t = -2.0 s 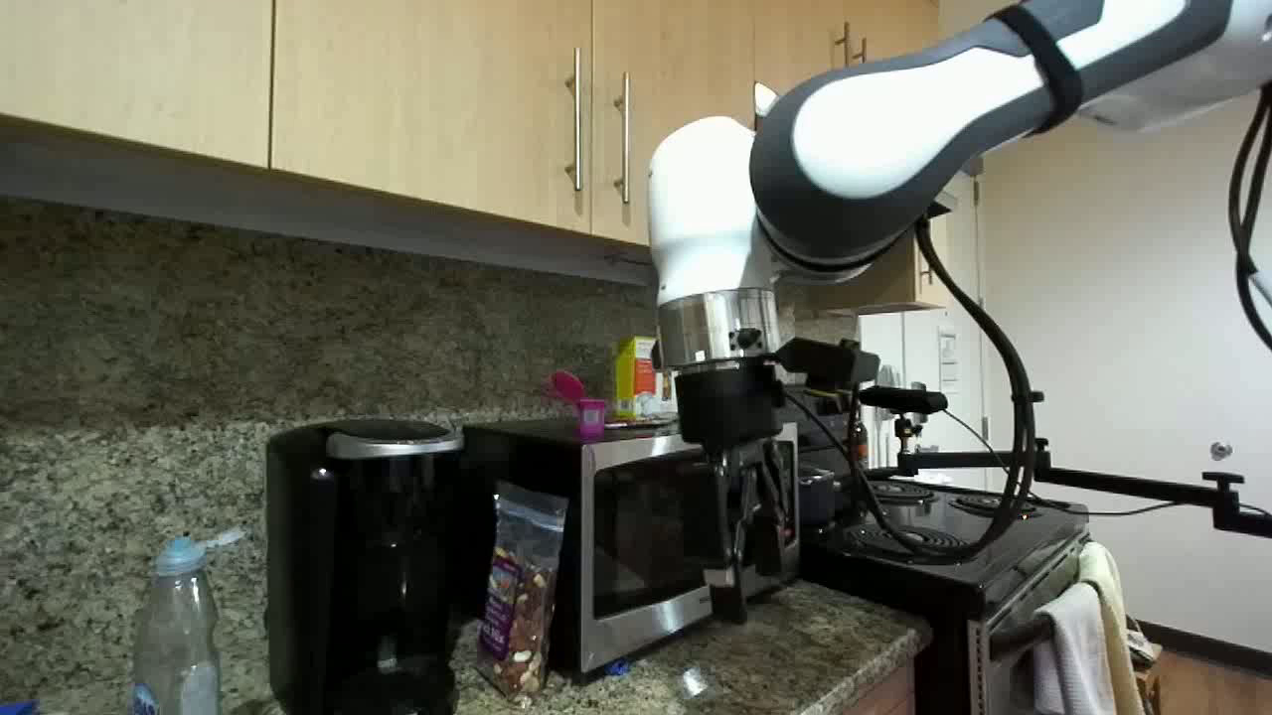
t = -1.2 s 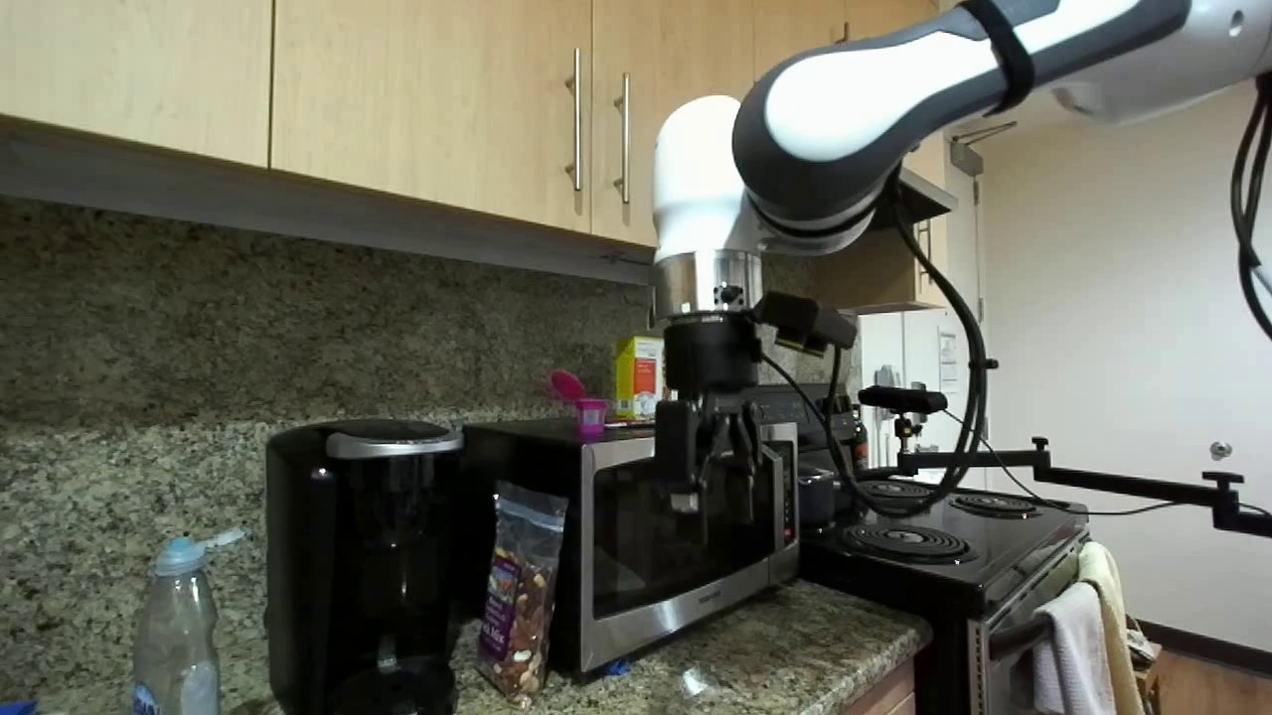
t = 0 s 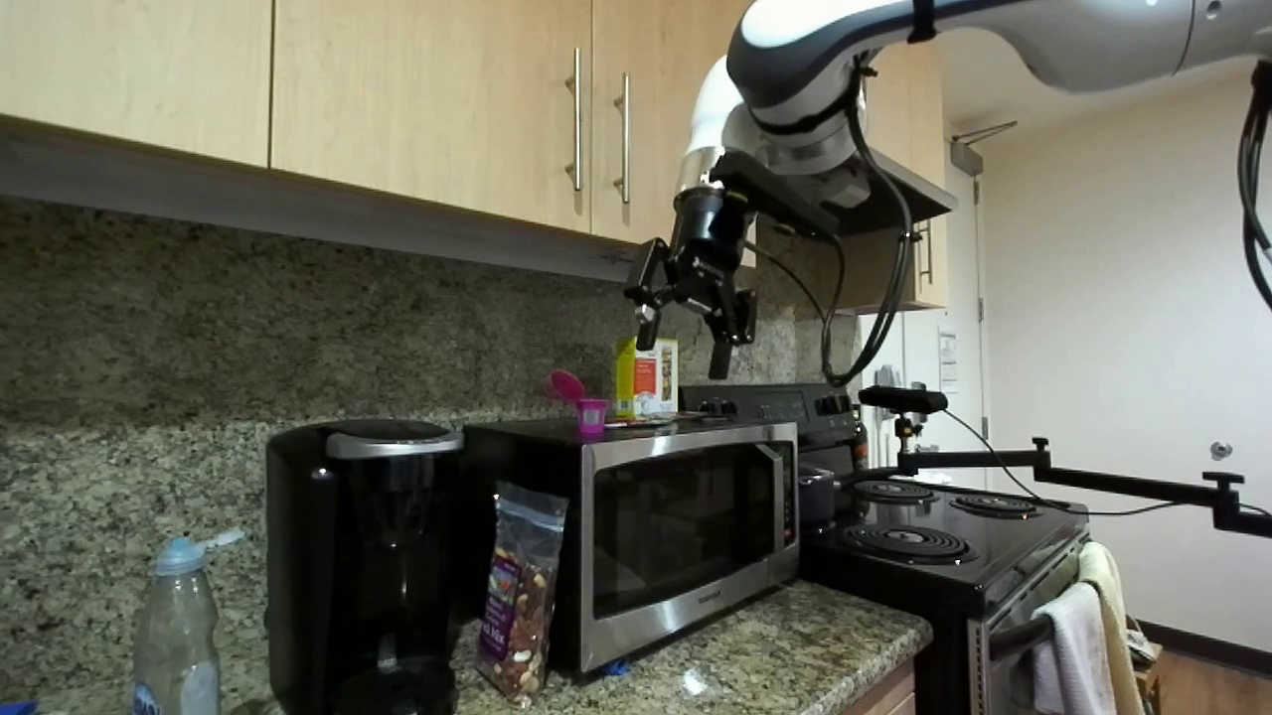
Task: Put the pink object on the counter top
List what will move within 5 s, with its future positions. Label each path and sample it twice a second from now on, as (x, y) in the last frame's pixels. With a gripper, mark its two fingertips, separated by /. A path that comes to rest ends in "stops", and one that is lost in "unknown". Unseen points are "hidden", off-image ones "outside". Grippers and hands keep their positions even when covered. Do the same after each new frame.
gripper: (716, 379)/(648, 353) (688, 364)/(614, 327) (689, 363)/(615, 328) (690, 331)/(621, 314) (661, 355)/(592, 348) (622, 371)/(557, 363) (603, 376)/(540, 368) (611, 381)/(549, 377) (631, 378)/(573, 393) (626, 374)/(568, 388) (625, 345)/(571, 368)

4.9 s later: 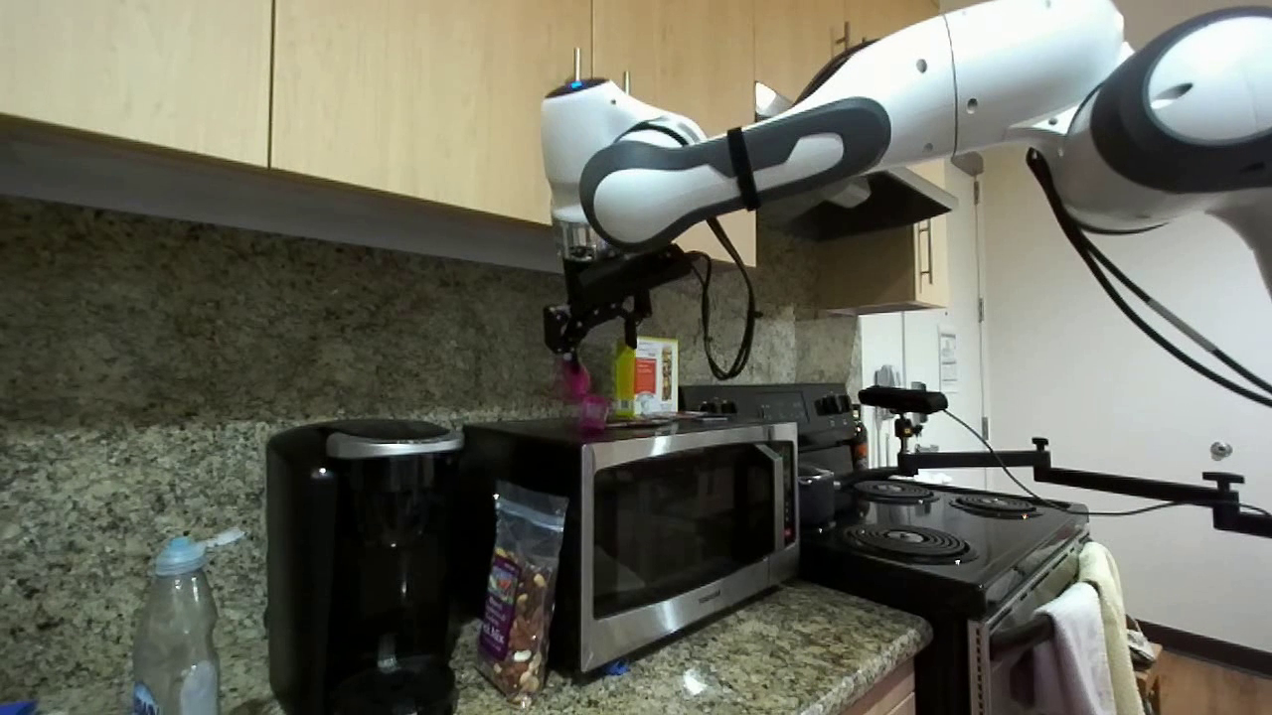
pink reusable coffee pod: (586, 397) (580, 407) (580, 407) (575, 399) (569, 390) (564, 384) (564, 385) (511, 413) (450, 445) (438, 464) (431, 491)
gripper: (630, 346)/(577, 368) (595, 355)/(541, 380) (585, 370)/(549, 387) (572, 379)/(561, 384) (570, 373)/(560, 378) (563, 351)/(553, 354) (563, 355)/(553, 359) (512, 363)/(502, 369) (434, 415)/(424, 423) (430, 428)/(421, 437) (422, 455)/(413, 465)

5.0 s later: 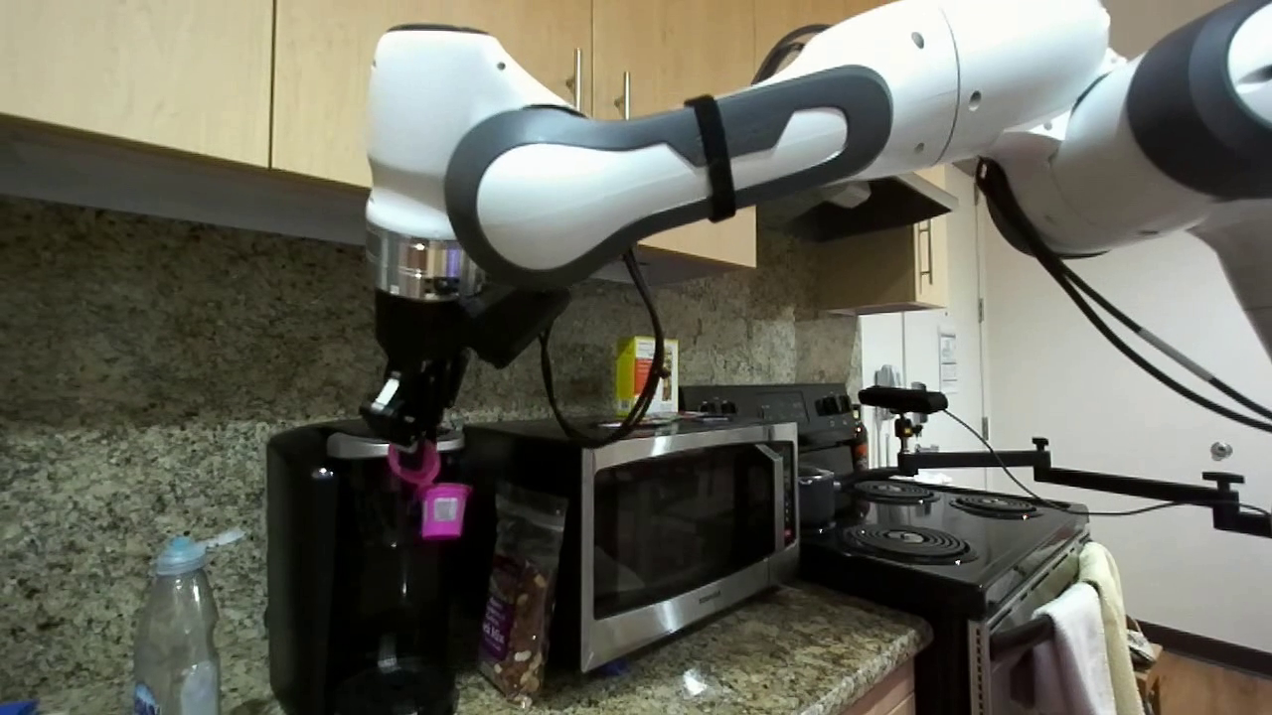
pink reusable coffee pod: (431, 491) (415, 682) hidden hidden hidden hidden hidden hidden hidden hidden hidden
gripper: (422, 455)/(413, 465) (404, 639)/(391, 653) (410, 666)/(397, 681) (418, 699)/outside outside outside outside outside outside outside (385, 713)/outside

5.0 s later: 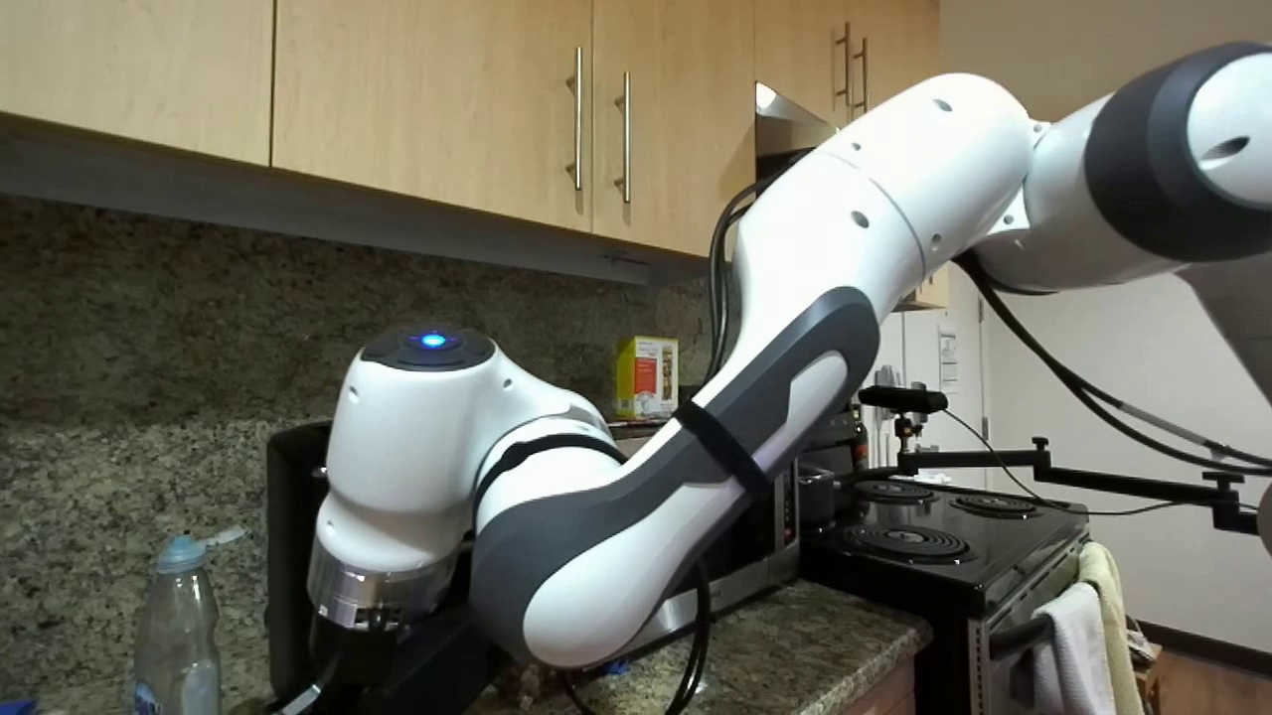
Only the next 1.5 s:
gripper: (385, 713)/outside (463, 660)/outside (625, 639)/outside (642, 638)/outside

